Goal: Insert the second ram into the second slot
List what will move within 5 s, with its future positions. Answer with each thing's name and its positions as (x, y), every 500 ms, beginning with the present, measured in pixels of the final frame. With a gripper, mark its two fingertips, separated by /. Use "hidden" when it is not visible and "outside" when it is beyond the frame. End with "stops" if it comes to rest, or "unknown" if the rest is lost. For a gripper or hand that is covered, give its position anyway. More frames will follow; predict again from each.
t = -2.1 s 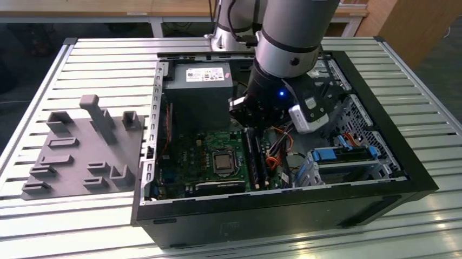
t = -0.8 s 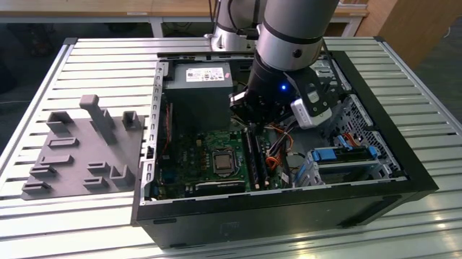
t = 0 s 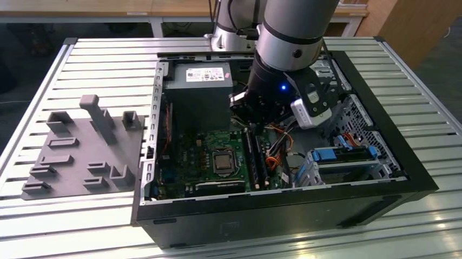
gripper: (258, 132)/(257, 132) (258, 132)/(257, 132) (257, 134)/(257, 134) (257, 135)/(257, 135) (257, 136)/(257, 136) (257, 137)/(256, 137) (257, 138)/(256, 138) (256, 138)/(256, 138) (256, 141)/(255, 141) stops

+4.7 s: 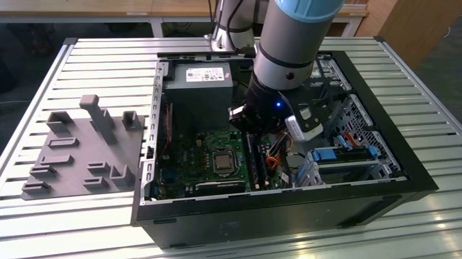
gripper: (256, 142)/(255, 142) (255, 144)/(255, 144) (255, 145)/(254, 145) (254, 147)/(254, 147) (254, 148)/(254, 148) stops

